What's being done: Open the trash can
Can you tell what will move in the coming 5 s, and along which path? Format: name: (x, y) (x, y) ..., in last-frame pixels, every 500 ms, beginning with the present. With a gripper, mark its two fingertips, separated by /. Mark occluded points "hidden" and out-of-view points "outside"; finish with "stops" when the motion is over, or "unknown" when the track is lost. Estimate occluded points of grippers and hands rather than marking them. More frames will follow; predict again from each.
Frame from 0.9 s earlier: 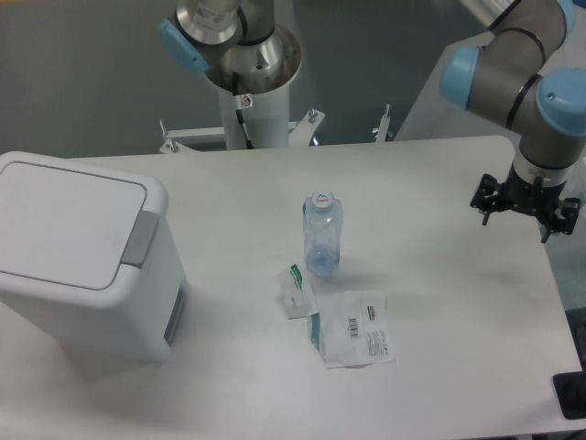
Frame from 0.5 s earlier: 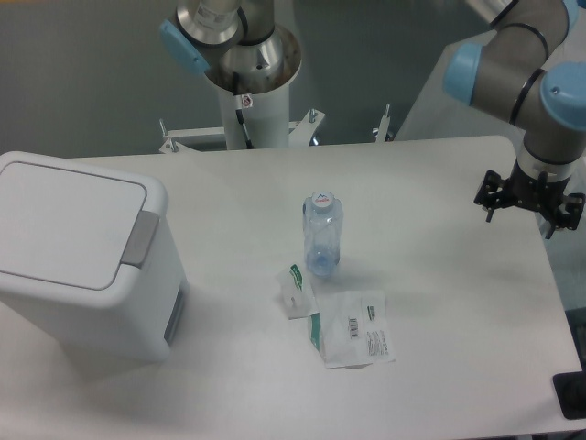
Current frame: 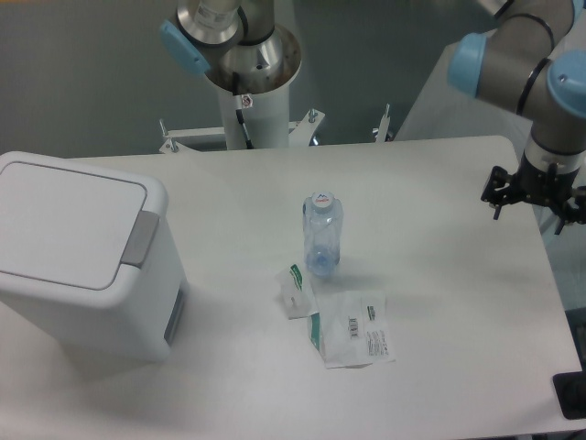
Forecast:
gripper: (558, 230)/(499, 216) (545, 227)/(484, 220) (500, 225)/(440, 219) (434, 248)/(374, 247) (334, 260)/(271, 250) (259, 252)/(191, 229) (251, 254)/(183, 229) (216, 255)/(145, 229) (197, 252)/(131, 227) (216, 268)/(151, 247) (222, 271)/(157, 251)

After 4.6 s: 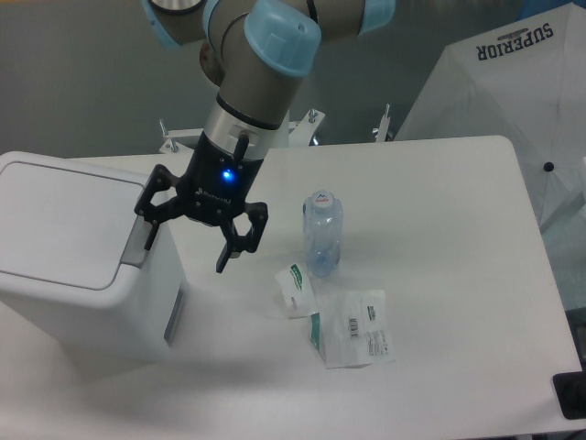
white trash can lid: (64, 225) (64, 225) (64, 225) (64, 225) (64, 225) (64, 225) (64, 225) (64, 225) (17, 186) (6, 176) (6, 176)
gripper: (219, 268)/(153, 247) (222, 271)/(157, 251) (222, 269)/(156, 250) (220, 266)/(155, 247) (220, 268)/(155, 248) (220, 267)/(155, 248) (216, 262)/(151, 243) (215, 266)/(150, 247) (214, 267)/(150, 248) (218, 266)/(151, 245) (307, 262)/(240, 242)

